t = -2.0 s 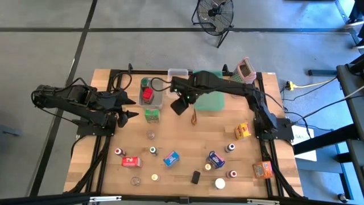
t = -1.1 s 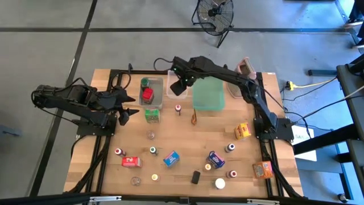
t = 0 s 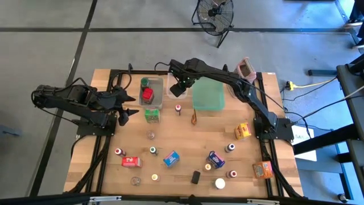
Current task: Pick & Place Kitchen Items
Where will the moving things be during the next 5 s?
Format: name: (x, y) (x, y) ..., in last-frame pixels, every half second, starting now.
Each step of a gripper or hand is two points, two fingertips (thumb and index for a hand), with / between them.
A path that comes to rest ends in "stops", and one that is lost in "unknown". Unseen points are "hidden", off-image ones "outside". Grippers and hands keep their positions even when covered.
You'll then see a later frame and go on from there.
robot's right gripper: (182, 89)/(185, 86) (182, 92)/(186, 89) (181, 95)/(185, 92) (181, 97)/(186, 92) (182, 97)/(188, 92) (181, 91)/(187, 86) (190, 90)/(197, 81) (193, 112)/(201, 102) (202, 124)/(210, 112) (234, 122)/(243, 113) (242, 126)/(253, 120)

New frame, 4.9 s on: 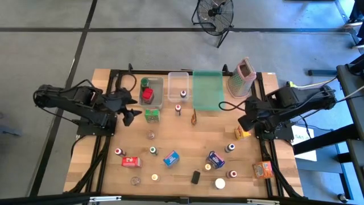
yellow cereal box: (242, 131) (242, 131) (242, 131) (242, 131) (242, 131) (243, 130) (242, 128) (234, 113) (225, 95) (219, 83) (216, 79)
robot's left gripper: (138, 103)/(142, 112) (142, 105)/(146, 115) (146, 112)/(149, 122) (146, 114)/(148, 125) (146, 114)/(148, 125) (145, 115)/(148, 126) (144, 116)/(146, 126) (143, 120)/(143, 132) (142, 120)/(142, 132) (137, 115)/(138, 126) (135, 111)/(137, 122)
robot's right gripper: (242, 125)/(253, 119) (242, 129)/(255, 124) (239, 131)/(251, 126) (238, 133)/(250, 128) (238, 134)/(249, 129) (240, 133)/(246, 130) (241, 131)/(244, 129) (235, 114)/(239, 113) (221, 86)/(224, 85) (217, 75)/(221, 74) (216, 76)/(219, 75)

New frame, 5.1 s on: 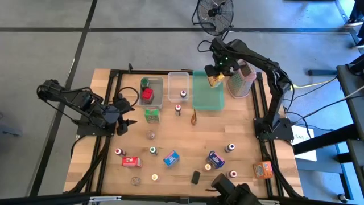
robot's left gripper: (135, 111)/(137, 122) (135, 111)/(137, 122) (134, 111)/(137, 122) (134, 110)/(138, 120) (134, 105)/(138, 114) (134, 102)/(139, 111) stops

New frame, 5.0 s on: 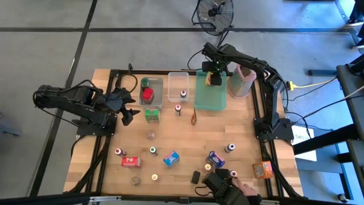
hand on the right: (228, 187)/(233, 178) (227, 187)/(233, 177) (226, 187)/(231, 176) (222, 188)/(228, 178) (217, 189)/(223, 179) outside outside outside outside outside outside
robot's right gripper: (213, 79)/(213, 73) (213, 79)/(213, 72) (212, 79)/(212, 70) (211, 78)/(210, 69) (202, 70)/(202, 60) (194, 72)/(196, 61) (194, 106)/(195, 98) (199, 140)/(198, 129) (207, 167)/(212, 154) (218, 183)/(229, 176) (231, 188)/(244, 184)

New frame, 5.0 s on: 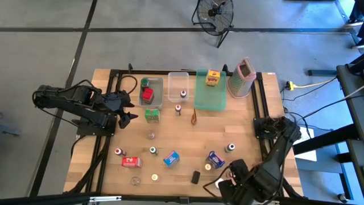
robot's right gripper: (231, 188)/(244, 184) (233, 183)/(245, 179) (240, 171)/(252, 167) (231, 175)/(242, 172) (230, 175)/(241, 171) (228, 175)/(239, 171) (227, 175)/(238, 171) (228, 176)/(238, 172) (230, 175)/(236, 173) (232, 177)/(237, 175) (240, 173)/(246, 170)

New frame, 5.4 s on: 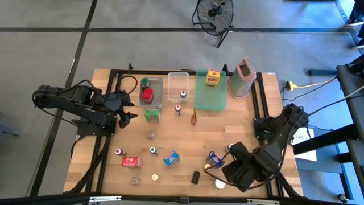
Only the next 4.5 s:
small red bottle with white cap: hidden hidden (201, 102) (196, 88) (192, 77) (188, 77) (184, 80) (184, 87) hidden hidden
hand on the right: outside outside outside outside outside (202, 204)/(212, 200) (198, 204)/(207, 200) (195, 204)/(203, 201) (194, 204)/(202, 202) outside
robot's left gripper: (134, 106)/(138, 116) (134, 106)/(138, 116) (133, 106)/(137, 116) (133, 100)/(137, 110) (133, 99)/(137, 109) (134, 101)/(138, 111) (139, 102)/(143, 112) stops
robot's right gripper: (235, 166)/(240, 162) (217, 141)/(222, 136) (204, 104)/(208, 99) (198, 80)/(201, 75) (196, 79)/(198, 74) (191, 78)/(193, 73) (187, 81)/(189, 76) (186, 87)/(188, 82) (187, 90)/(188, 85) (185, 92)/(187, 88)

